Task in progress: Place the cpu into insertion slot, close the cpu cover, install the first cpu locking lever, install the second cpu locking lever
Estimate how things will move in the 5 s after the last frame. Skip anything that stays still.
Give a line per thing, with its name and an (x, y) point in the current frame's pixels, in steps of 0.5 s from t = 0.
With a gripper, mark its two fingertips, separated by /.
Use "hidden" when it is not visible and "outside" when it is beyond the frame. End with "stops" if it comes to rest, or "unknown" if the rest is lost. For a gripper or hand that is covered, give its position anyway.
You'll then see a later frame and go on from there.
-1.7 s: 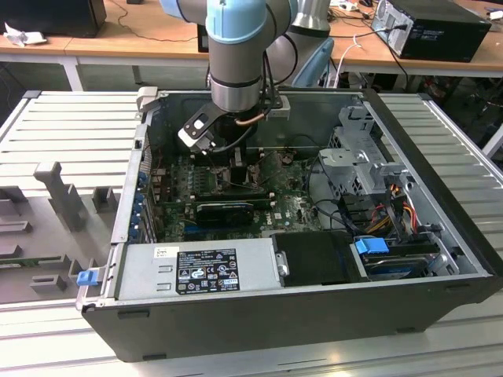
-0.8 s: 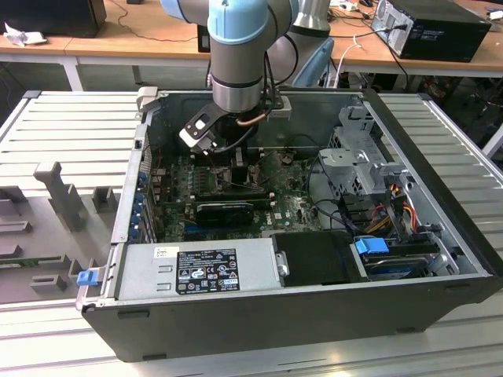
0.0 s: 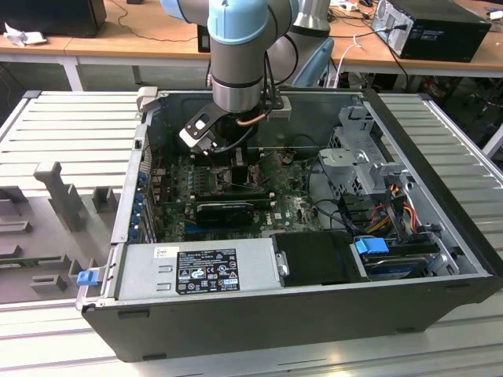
gripper: (237, 190)/(235, 172) (238, 189)/(235, 171) (237, 185)/(236, 171) (237, 180)/(236, 174) (237, 176)/(237, 176) (237, 172)/(237, 172) (238, 170)/(238, 169) (244, 169)/(244, 169) (245, 161)/(245, 161) (258, 161)/(258, 160) (265, 158)/(265, 158)

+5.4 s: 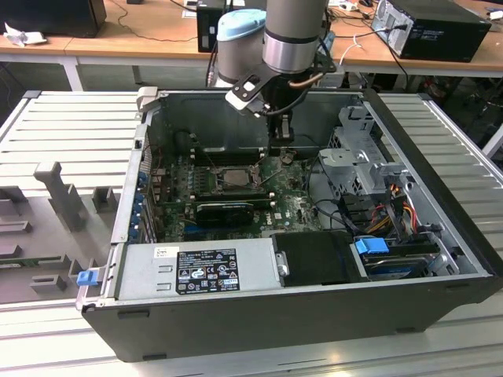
gripper: (273, 156)/(273, 156) (284, 156)/(283, 156) (289, 158)/(289, 158) (289, 161)/(289, 161) (284, 163)/(284, 163) (283, 163)/(283, 163) (281, 163)/(281, 163) (277, 163)/(277, 163) (274, 163)/(274, 163) stops

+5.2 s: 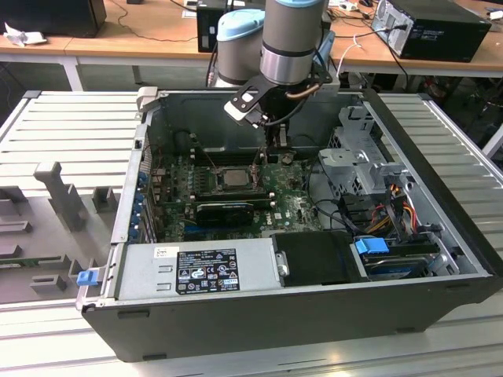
metal CPU socket cover: (259, 164) (258, 164) (257, 164) (257, 163) (256, 163) (256, 163) (255, 163) (254, 163) (253, 163) (250, 166) (246, 170)

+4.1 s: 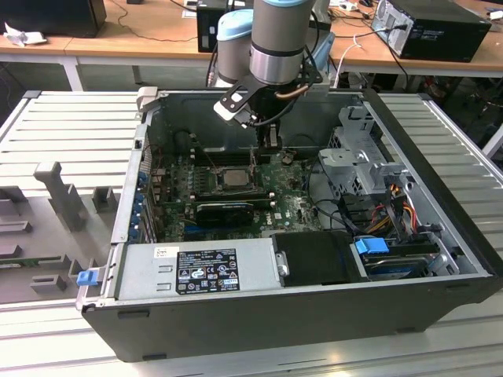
metal CPU socket cover: (253, 163) (249, 167) (245, 170) (241, 174) (237, 177) stops
gripper: (263, 164)/(263, 163) (262, 164)/(262, 163) (262, 164)/(262, 163) (261, 164)/(261, 163) (260, 164)/(260, 164) (258, 164)/(258, 164) (250, 165)/(250, 165) (241, 169)/(241, 169) (234, 170)/(234, 170) (230, 170)/(230, 170) (229, 168)/(229, 168)

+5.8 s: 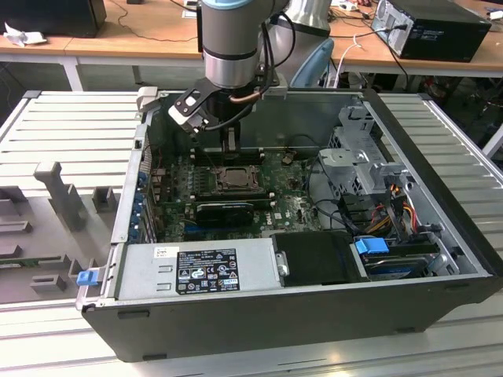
gripper: (229, 167)/(229, 167) (229, 161)/(229, 161) (229, 156)/(229, 156) (229, 151)/(229, 151) stops

